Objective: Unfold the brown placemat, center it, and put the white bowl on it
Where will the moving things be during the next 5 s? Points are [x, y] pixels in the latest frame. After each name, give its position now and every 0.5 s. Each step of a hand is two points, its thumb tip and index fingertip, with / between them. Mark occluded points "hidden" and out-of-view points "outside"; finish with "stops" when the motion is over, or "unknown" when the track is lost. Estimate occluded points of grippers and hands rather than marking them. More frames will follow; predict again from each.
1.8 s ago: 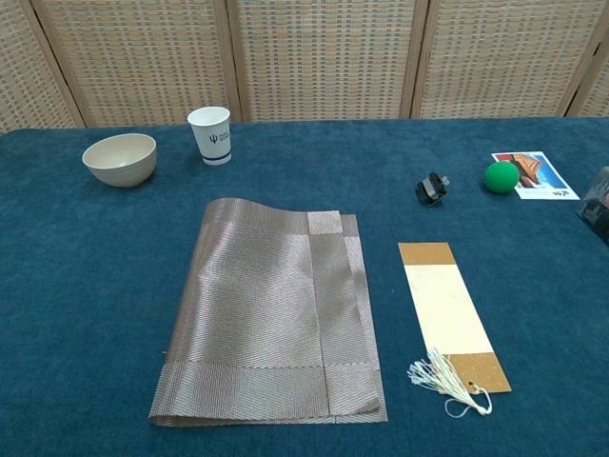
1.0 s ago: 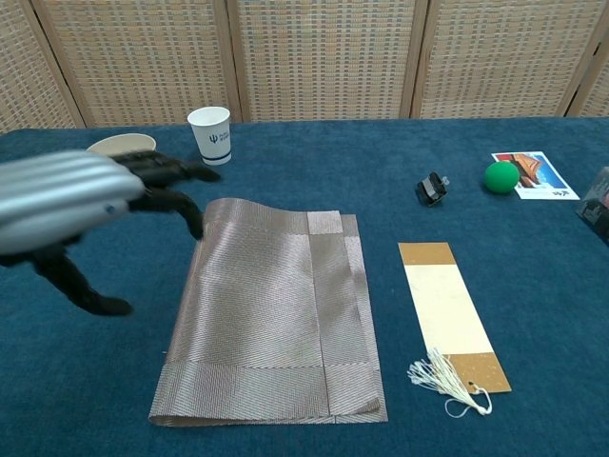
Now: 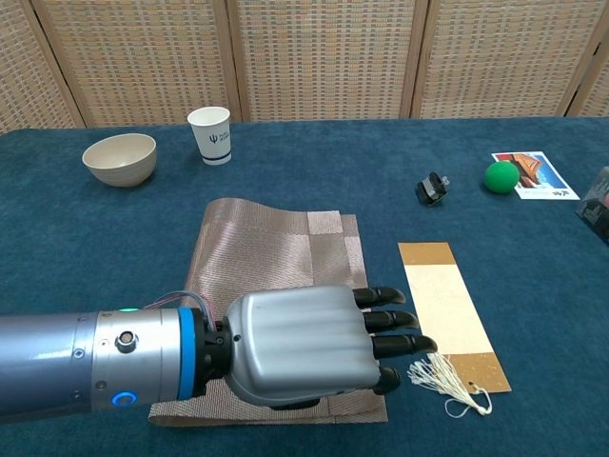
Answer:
brown woven placemat: [274, 310] [274, 310] [271, 310] [271, 311] [271, 311] [268, 307] [247, 299] [201, 290] [173, 300] stops
left robot hand: [317, 401]/[378, 391] [339, 405]/[384, 405] [353, 406]/[382, 407] [363, 407]/[380, 407] [368, 402]/[378, 401] [338, 357]/[346, 356] [203, 268]/[209, 266] [85, 218]/[90, 213] outside outside outside

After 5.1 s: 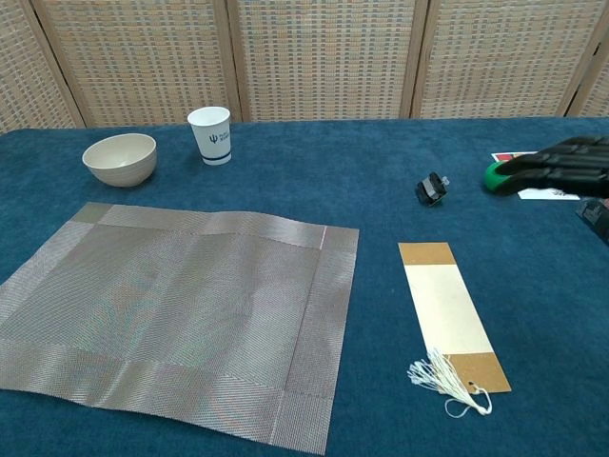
right robot hand: [607, 271]/[495, 190] [435, 420]/[320, 355] [346, 455]/[243, 408] [341, 455]/[235, 420] [335, 455]/[236, 417] [327, 446]/[234, 396] [310, 423]/[236, 383] [315, 414]/[272, 396] [319, 409]/[298, 404] [314, 412]/[306, 410] [306, 410]/[301, 410]

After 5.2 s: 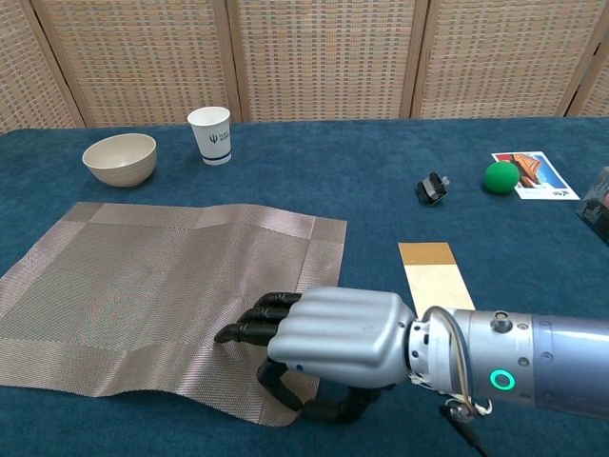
brown woven placemat: [166, 295] [167, 293] [190, 301] [207, 306] [226, 307] [267, 308] [313, 314] [322, 324] [317, 328] stops
small black wind-up box: [432, 189] [432, 189] [432, 189] [432, 189] [432, 189] [432, 189] [440, 192] [459, 203] [471, 213] stops
right robot hand: [304, 408]/[299, 408] [324, 371]/[320, 371] [381, 360]/[376, 360] [413, 364]/[408, 364] [444, 336]/[440, 335] [498, 310]/[493, 309] [557, 327]/[552, 325] [561, 382]/[556, 382] [557, 411]/[501, 381] [601, 379]/[466, 290] [607, 228]/[558, 149]

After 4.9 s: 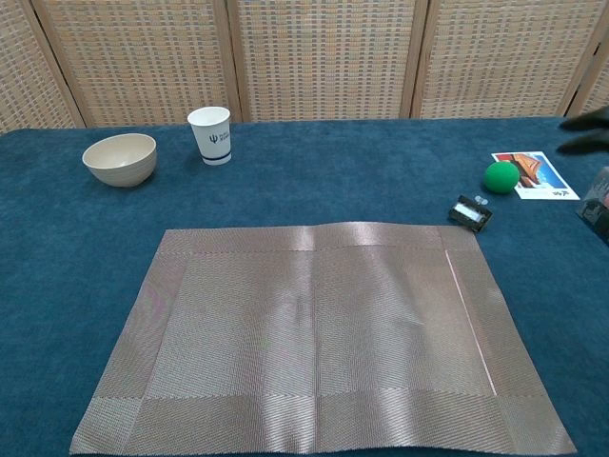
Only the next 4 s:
white bowl: [120, 160] [120, 160] [120, 160] [122, 160] [129, 159] [137, 157] [172, 163] [265, 253] [300, 306]
left robot hand: outside outside [41, 185]/[75, 110] [93, 192]/[111, 156] [112, 178]/[114, 166] [112, 174]/[116, 161] [133, 183]/[138, 170] [212, 267]/[220, 260] [230, 331]/[296, 282]

